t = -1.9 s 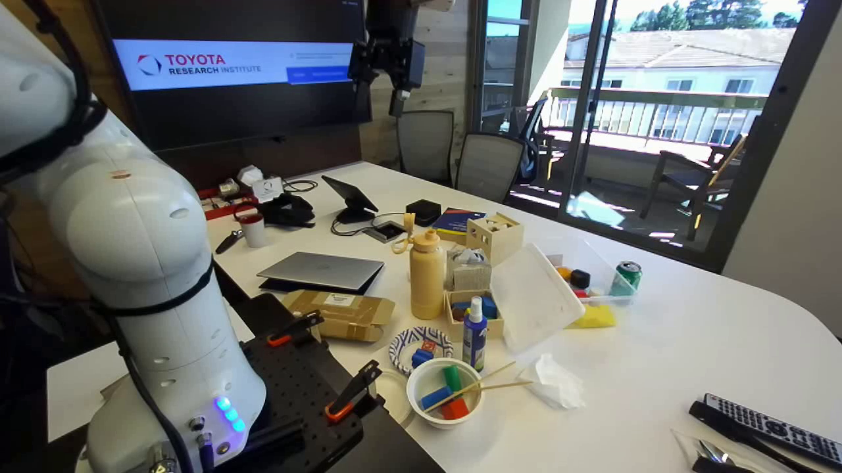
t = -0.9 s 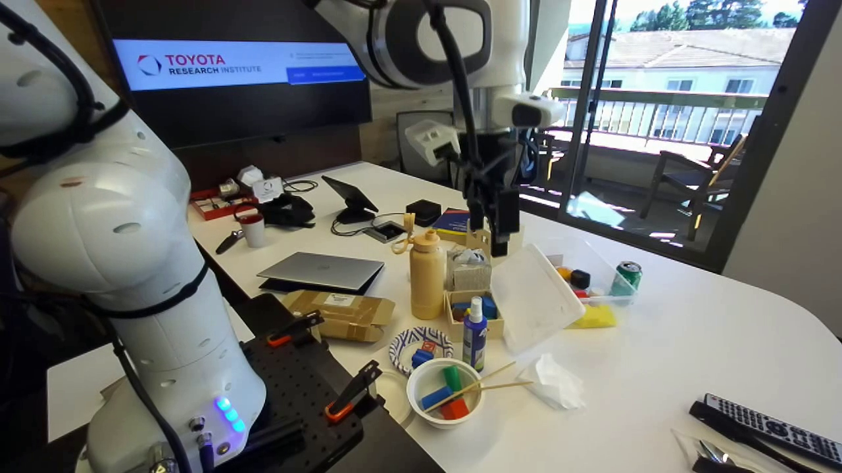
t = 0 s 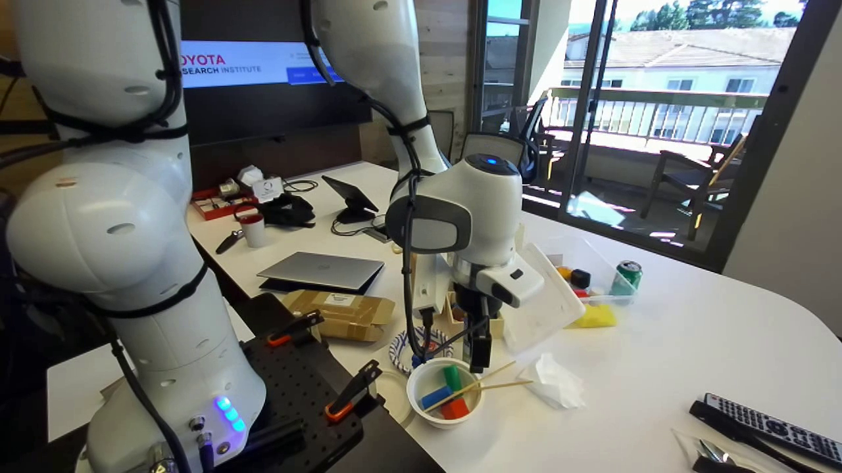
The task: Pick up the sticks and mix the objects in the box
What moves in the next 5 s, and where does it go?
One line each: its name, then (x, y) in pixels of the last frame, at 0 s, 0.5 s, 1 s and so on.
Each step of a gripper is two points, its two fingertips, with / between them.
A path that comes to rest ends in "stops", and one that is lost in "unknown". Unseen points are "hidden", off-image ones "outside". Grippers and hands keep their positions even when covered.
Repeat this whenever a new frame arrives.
wooden chopstick: (470, 386) (470, 386) (470, 386) (470, 386) (471, 386) (477, 385) (484, 384) (493, 377) (511, 336) (527, 281) (530, 214)
wooden chopstick: (483, 388) (483, 388) (483, 388) (483, 388) (482, 387) (477, 384) (477, 381) (488, 379) (508, 341) (526, 285) (531, 214)
gripper: (478, 370)/(473, 332) (493, 388)/(487, 350) (503, 397)/(493, 360) (504, 399)/(493, 363) (503, 404)/(492, 368) (500, 400)/(493, 378) (501, 392)/(500, 390) (509, 387)/(508, 384) (518, 352)/(518, 350) (561, 284)/(560, 282) (550, 187)/(549, 186)

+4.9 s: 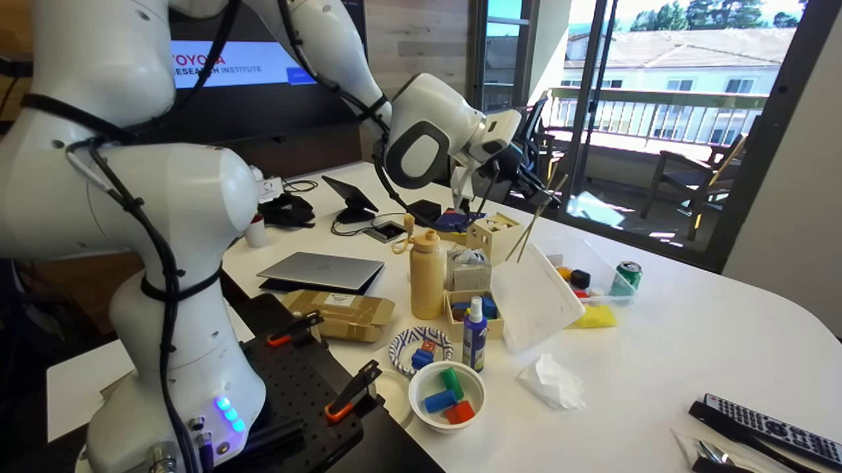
wooden chopstick: (537, 218) (513, 207) (497, 259) (491, 267) (488, 258) (490, 252) (494, 252) (497, 258) (498, 268) (501, 275) (505, 283)
wooden chopstick: (537, 218) (516, 207) (499, 259) (491, 267) (488, 257) (490, 251) (494, 250) (497, 257) (498, 267) (501, 274) (505, 283)
gripper: (558, 207)/(556, 205) (533, 191)/(532, 190) (518, 245)/(518, 243) (507, 254)/(506, 253) (505, 252)/(504, 251) (506, 245)/(505, 244) (513, 237)/(512, 236) (515, 250)/(514, 248) (512, 259)/(511, 258) (520, 267)/(519, 265) (525, 278)/(524, 277)

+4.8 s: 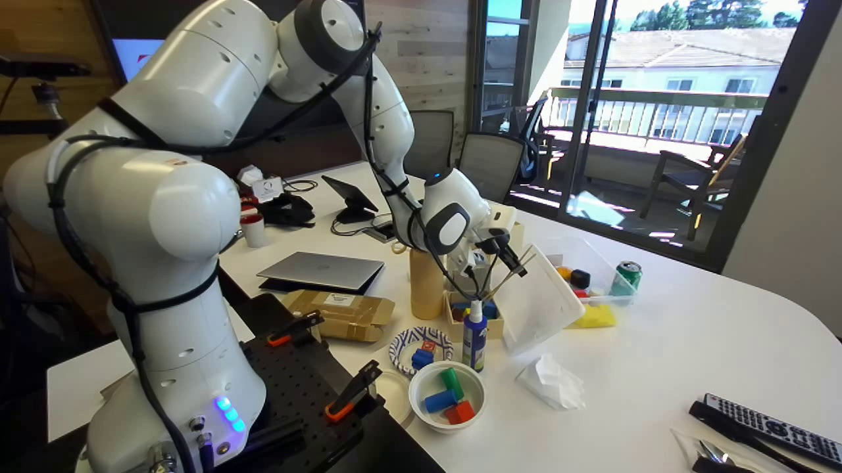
wooden chopstick: (504, 279) (507, 290) (509, 292) (508, 296) (510, 302) (510, 306) (516, 312) (514, 312) (513, 314) (520, 317) (520, 315)
wooden chopstick: (504, 277) (508, 292) (511, 295) (509, 299) (512, 304) (512, 308) (518, 315) (516, 315) (514, 316) (521, 320) (521, 318)
small wooden box with blocks: (474, 317) (469, 325) (467, 327) (469, 329) (473, 333) (477, 333) (484, 338) stops
gripper: (524, 272)/(523, 270) (529, 289)/(528, 287) (535, 285)/(534, 283) (532, 291)/(532, 290) (543, 300)/(543, 298) (542, 301)/(542, 299) (543, 315)/(542, 313) (544, 311)/(543, 309) (539, 315)/(538, 314) (550, 318)/(550, 316) (549, 323)/(549, 321)

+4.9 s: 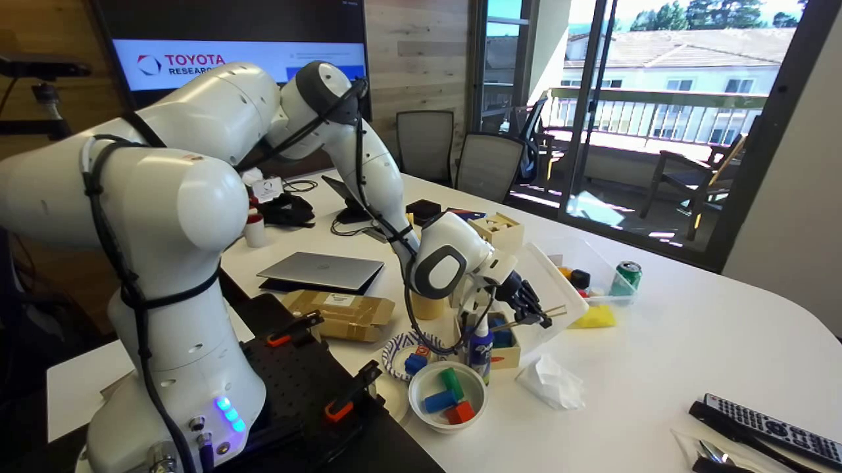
wooden chopstick: (520, 319) (520, 304) (537, 308) (554, 315) (550, 343) (547, 370) (546, 382) (545, 386) (550, 388) (553, 395) (543, 417)
wooden chopstick: (521, 322) (521, 306) (537, 311) (552, 319) (548, 346) (545, 374) (543, 386) (542, 389) (547, 391) (549, 398) (541, 419)
gripper: (549, 322)/(549, 320) (550, 306)/(550, 304) (555, 286)/(555, 284) (580, 328)/(580, 325) (598, 359)/(598, 356) (570, 386)/(570, 383) (567, 403)/(566, 400) (563, 407)/(563, 405) (565, 405)/(564, 403) (570, 415)/(570, 412) (566, 440)/(566, 437)

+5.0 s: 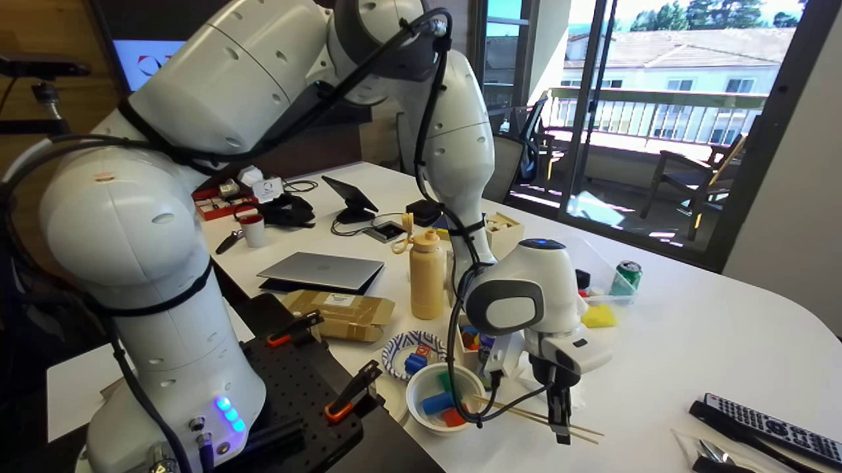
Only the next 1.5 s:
wooden chopstick: (543, 417) (526, 426) (529, 434) (529, 434)
wooden chopstick: (541, 419) (523, 429) (518, 436) (518, 436)
gripper: (566, 440)/(566, 437) (556, 448)/(557, 444) (556, 456)/(558, 430) (559, 454)/(562, 417)

